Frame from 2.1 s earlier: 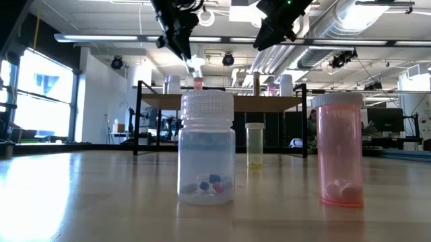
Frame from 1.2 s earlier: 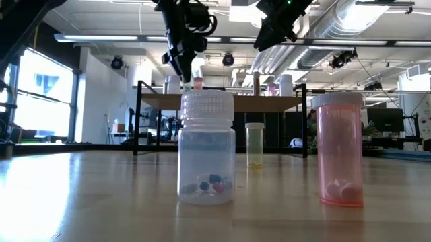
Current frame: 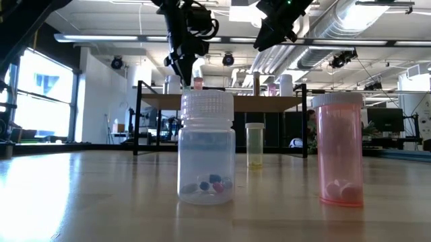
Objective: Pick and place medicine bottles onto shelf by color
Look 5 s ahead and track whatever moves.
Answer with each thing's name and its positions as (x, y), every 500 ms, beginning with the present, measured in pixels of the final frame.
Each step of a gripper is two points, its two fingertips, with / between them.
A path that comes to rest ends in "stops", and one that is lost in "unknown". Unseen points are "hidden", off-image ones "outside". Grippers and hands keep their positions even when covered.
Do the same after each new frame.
robot's left gripper: (185, 86)/(188, 85) (184, 86)/(187, 85) (181, 80)/(184, 79) (175, 61)/(179, 59) (169, 56)/(172, 51) (155, 46)/(157, 38) (141, 32)/(139, 20) (127, 8)/outside outside outside outside
robot's right gripper: (254, 48)/(258, 51) (255, 49)/(259, 52) (255, 49)/(259, 52) (256, 49)/(260, 52) (254, 47)/(258, 51) (252, 38)/(257, 44) (276, 37)/(282, 44) (320, 38)/(329, 44) (396, 14)/(403, 23) outside outside

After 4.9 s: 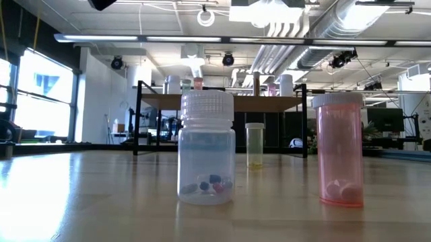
white labeled medicine bottle: hidden hidden hidden hidden hidden (366, 37) (272, 31) (245, 27) (243, 38) (251, 62) (245, 71)
robot's left gripper: outside outside outside outside outside outside (153, 10)/outside (156, 22)/(157, 10) (155, 33)/(159, 23) (154, 36)/(159, 27) (154, 36)/(158, 28)
robot's right gripper: outside outside outside outside outside outside/(382, 9) (263, 11)/(276, 25) (240, 9)/(246, 18) (252, 26)/(255, 29) (255, 56)/(255, 56) (246, 55)/(246, 55)

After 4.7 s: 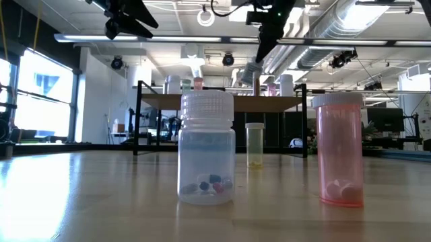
white labeled medicine bottle: (251, 72) (241, 71) (231, 69) (234, 79) (236, 81) stops
robot's left gripper: (154, 36)/(158, 28) (154, 36)/(158, 28) (155, 35)/(159, 25) (155, 34)/(159, 24) (155, 35)/(159, 24) (155, 35)/(159, 24) (150, 40)/(154, 31) (138, 38)/(136, 25) (94, 22)/(80, 0) (53, 5)/outside (31, 10)/outside
robot's right gripper: (256, 62)/(256, 61) (241, 50)/(241, 50) (238, 58)/(236, 58) (240, 70)/(237, 70) (240, 71)/(236, 69) (238, 70)/(234, 68) (231, 33)/(235, 37) (234, 11)/(243, 22) (260, 35)/(273, 46) (252, 26)/(265, 49) outside/(236, 22)

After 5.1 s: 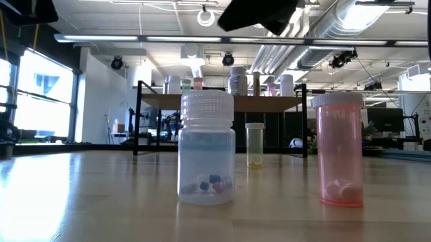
clear bottle with colored pills: (207, 148) (207, 148) (207, 148) (206, 147) (206, 146) (205, 119) (204, 73) (204, 27) (219, 30) (238, 44) (250, 58)
robot's left gripper: (25, 11)/outside outside outside outside outside outside (75, 11)/outside (117, 29)/(113, 20) (128, 45)/(130, 42) (148, 33)/(155, 30) (150, 41)/(157, 39)
robot's right gripper: outside/(226, 27) (207, 7)/(203, 43) (207, 73)/(198, 94) (210, 98)/(200, 114) (214, 108)/(206, 119) (208, 86)/(205, 102) (178, 8)/(185, 25) (198, 2)/(205, 10) (232, 12)/(237, 16) (248, 39)/(252, 42) (242, 55)/(245, 58)

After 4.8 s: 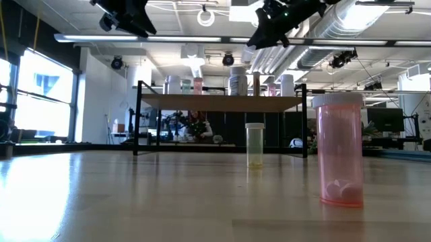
clear bottle with colored pills: (249, 53) (251, 66) (254, 79) (254, 85) stops
robot's left gripper: (149, 36)/(156, 33) (152, 48)/(159, 46) (155, 51)/(162, 48) (154, 51)/(162, 48) (155, 56)/(161, 52) (152, 61)/(159, 54) (131, 53)/(129, 35) (59, 47)/(27, 14) outside outside outside
robot's right gripper: (247, 45)/(250, 47) (245, 68)/(249, 70) (252, 81)/(255, 83) (252, 83)/(256, 85) (252, 75)/(257, 78) (252, 45)/(258, 50) (249, 20)/(256, 28) (245, 2)/(251, 14) outside/(251, 12) (247, 4)/(254, 16) (252, 11)/(259, 22)

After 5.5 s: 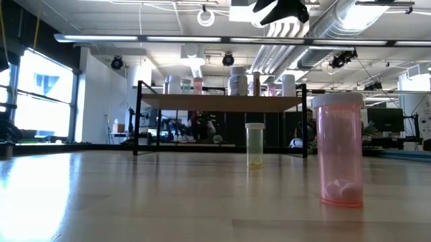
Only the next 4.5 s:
teal pill vial: hidden hidden (53, 69) (110, 58) (154, 54) (161, 68) (162, 79) (161, 82) stops
robot's left gripper: outside outside (67, 58)/(51, 44) (143, 53)/(142, 46) (156, 45)/(158, 40) (165, 64)/(168, 60) (165, 75)/(169, 73) (163, 77)/(167, 74) (163, 77)/(167, 74) (163, 74)/(170, 69)
robot's right gripper: (254, 13)/(260, 24) (254, 13)/(260, 24) (254, 12)/(260, 23) (254, 18)/(261, 28) (257, 29)/(265, 37) (261, 35)/(269, 42) (262, 37)/(269, 44) (262, 37)/(269, 44) (262, 37)/(269, 44) (259, 31)/(266, 40)

